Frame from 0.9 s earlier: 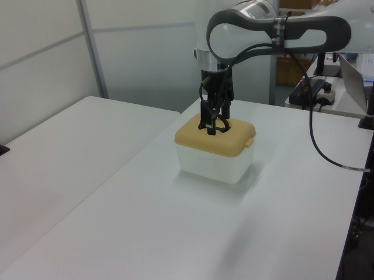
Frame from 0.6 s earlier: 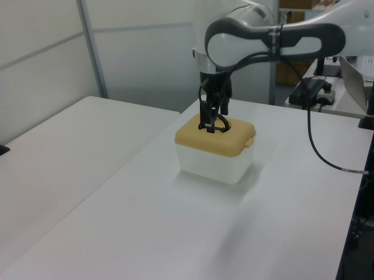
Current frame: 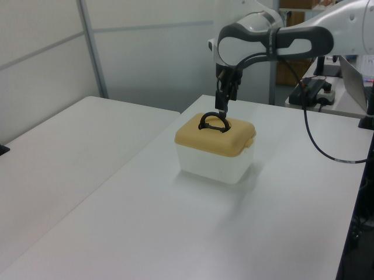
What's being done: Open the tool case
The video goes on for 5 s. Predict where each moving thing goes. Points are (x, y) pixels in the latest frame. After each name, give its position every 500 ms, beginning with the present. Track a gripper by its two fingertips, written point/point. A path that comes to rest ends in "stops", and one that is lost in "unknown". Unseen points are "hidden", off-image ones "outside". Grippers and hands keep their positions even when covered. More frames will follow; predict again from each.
tan case lid with black handle: (215, 135) (215, 135) (215, 135) (215, 135) (215, 134) (213, 125) (206, 134) (186, 184) (176, 221) (172, 232) (170, 237)
gripper: (233, 101)/(223, 116) (220, 118)/(209, 131) (217, 114)/(208, 126) (214, 120)/(211, 124) (214, 120)/(213, 121) (213, 110)/(212, 111) (202, 116)/(201, 118) (181, 165)/(179, 167) (172, 203)/(170, 206) (168, 217)/(166, 219) (167, 219)/(165, 221)

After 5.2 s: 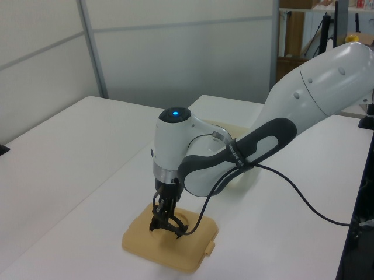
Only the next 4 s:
gripper: (169, 217)/(165, 223) (176, 189)/(163, 206) (199, 126)/(183, 143) (217, 105)/(202, 121) (227, 104)/(212, 118) (226, 106)/(211, 119) (226, 107)/(211, 120) (225, 110)/(210, 123) (224, 111)/(209, 124)

